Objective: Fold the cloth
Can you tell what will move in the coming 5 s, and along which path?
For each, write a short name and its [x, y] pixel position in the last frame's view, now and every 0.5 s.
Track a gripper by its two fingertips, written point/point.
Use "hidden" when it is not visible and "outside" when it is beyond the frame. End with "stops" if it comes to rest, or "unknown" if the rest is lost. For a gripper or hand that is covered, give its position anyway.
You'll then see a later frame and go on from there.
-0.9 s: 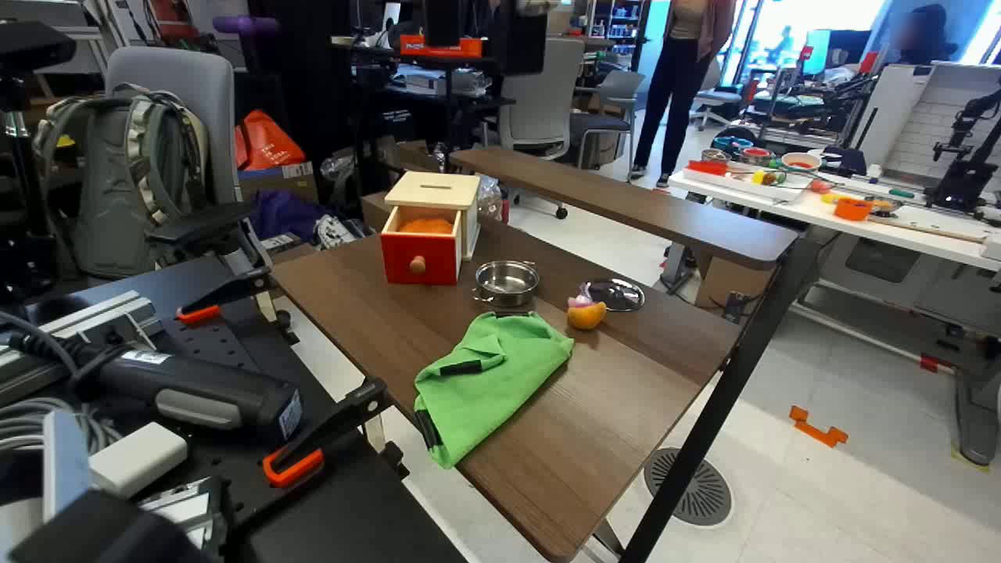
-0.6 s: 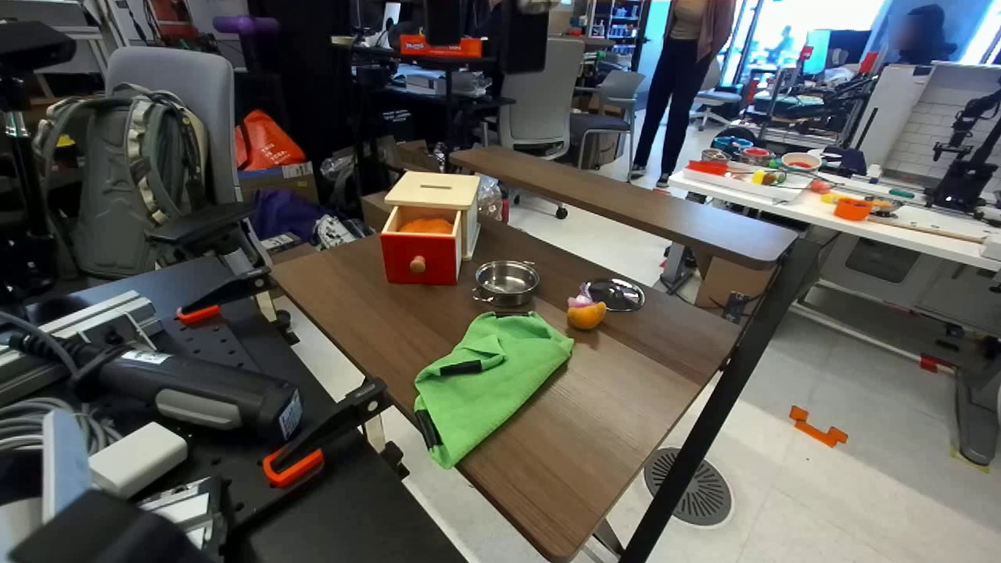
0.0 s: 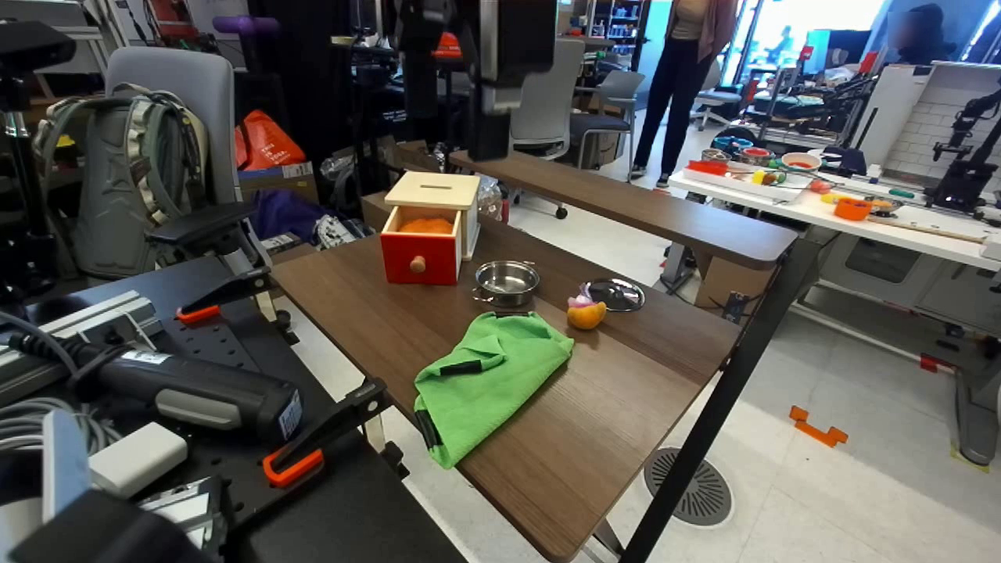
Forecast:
green cloth: [486, 383] [486, 383] [486, 383] [486, 383] [488, 384] [491, 387] [493, 387] [496, 377] [500, 362] [504, 319] [515, 309]
gripper: [486, 161]/[424, 122] [491, 282]/[436, 234] [505, 381]/[449, 329] [523, 435]/[466, 383] [511, 473]/[461, 428] [498, 463]/[482, 449] [497, 447]/[493, 444] [495, 445]/[491, 442] [498, 380]/[495, 377] [499, 288]/[496, 285] [521, 260]/[519, 258]

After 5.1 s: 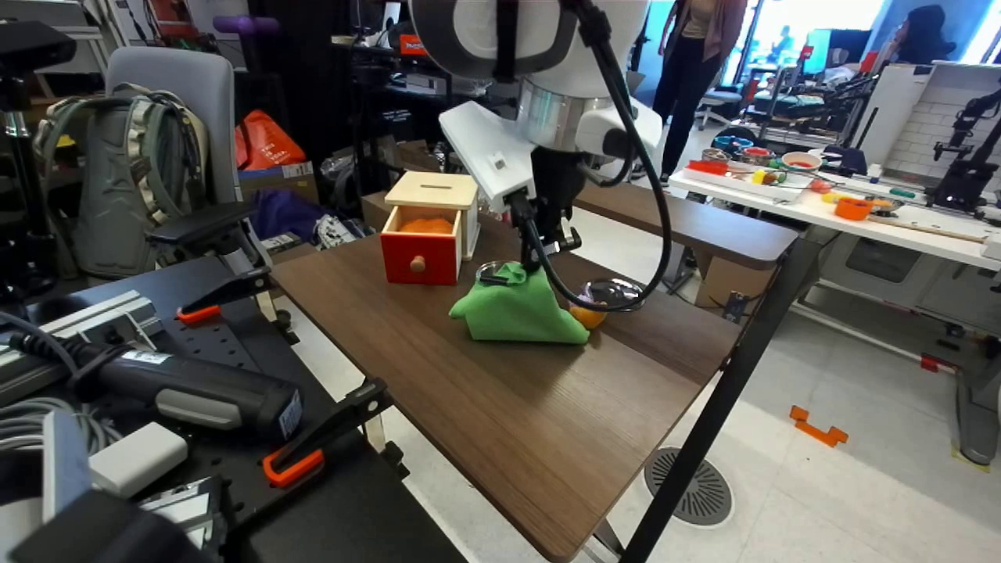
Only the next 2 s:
green cloth: [519, 308] [534, 333] [543, 340] [549, 348] [557, 354]
gripper: [529, 269]/[527, 266] [551, 335]/[550, 332] [565, 353]/[560, 343] [573, 364]/[554, 329] [595, 334]/[567, 287]

